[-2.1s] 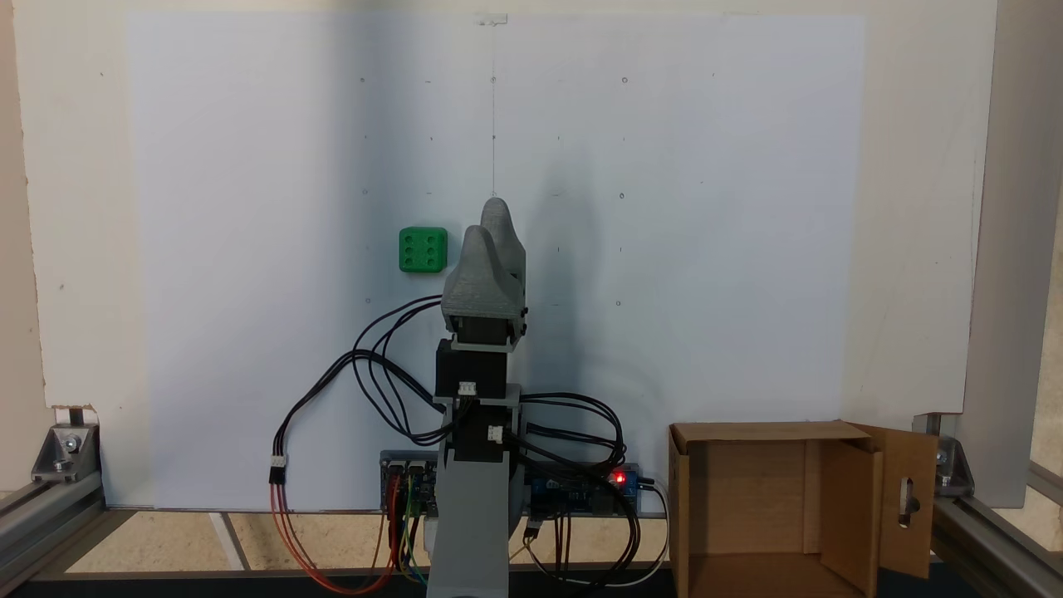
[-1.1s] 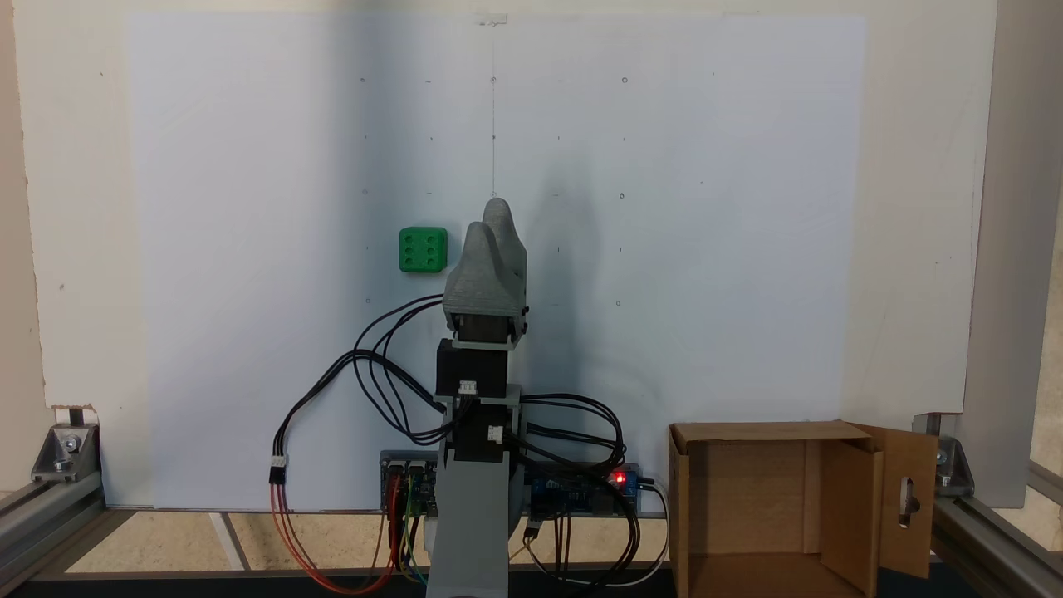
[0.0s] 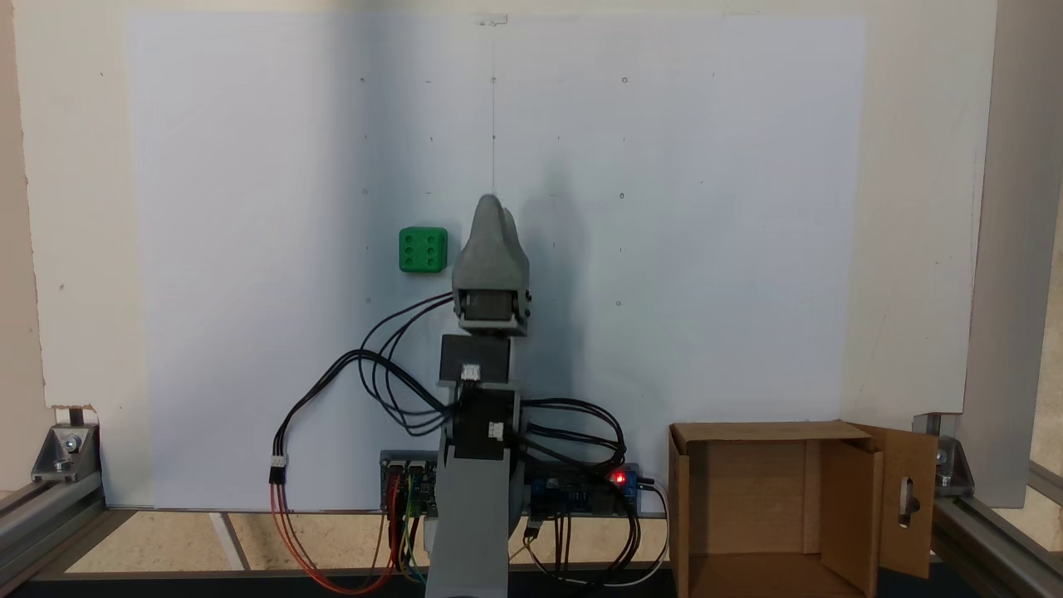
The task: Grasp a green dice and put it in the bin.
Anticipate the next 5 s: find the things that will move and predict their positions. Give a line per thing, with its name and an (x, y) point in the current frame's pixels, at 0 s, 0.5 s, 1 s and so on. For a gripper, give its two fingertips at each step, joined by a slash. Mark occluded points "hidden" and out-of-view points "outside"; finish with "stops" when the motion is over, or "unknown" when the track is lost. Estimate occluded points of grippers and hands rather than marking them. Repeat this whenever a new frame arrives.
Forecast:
gray robot gripper: (488, 196)/(495, 203) (479, 154)/(479, 207) (425, 184)/(430, 256) (394, 204)/(403, 284) (403, 203)/(409, 284) (409, 203)/(413, 283) (415, 204)/(416, 281) (420, 204)/(419, 279) (424, 199)/(421, 275) (425, 203)/(422, 272) (429, 216)/(425, 270)

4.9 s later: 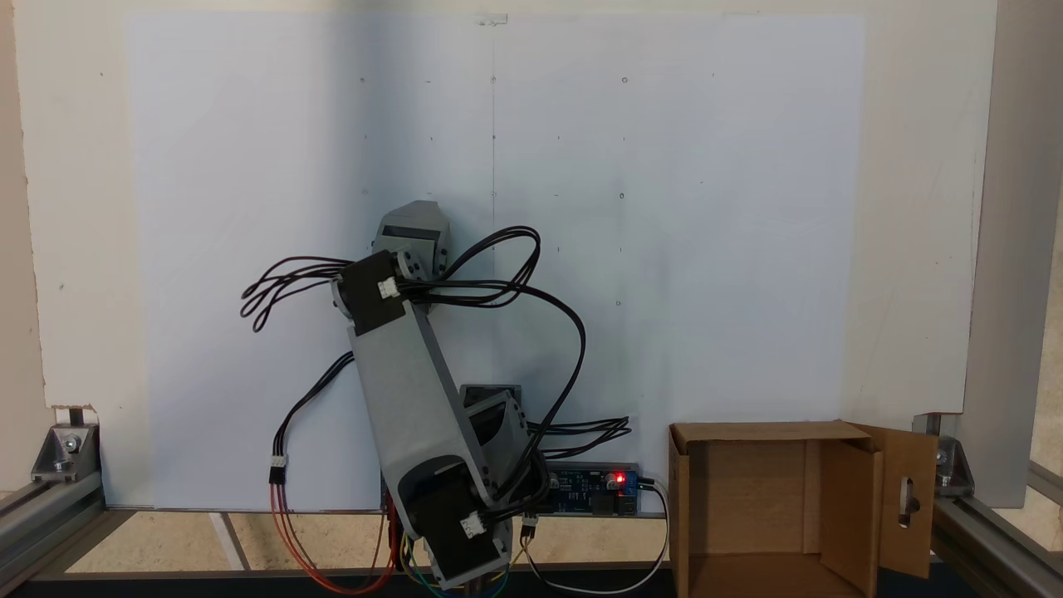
green dice: hidden hidden (606, 223) (709, 418) (765, 484) (788, 496) stops
gray robot gripper: (425, 216)/(422, 271) (445, 215)/(438, 267) (599, 205)/(571, 252) (740, 423)/(691, 431) (787, 493)/(736, 491) (816, 515)/(748, 512) (847, 356)/(788, 386) (622, 214)/(601, 253) (511, 181)/(506, 203) (517, 211)/(511, 204) (524, 241)/(516, 204)

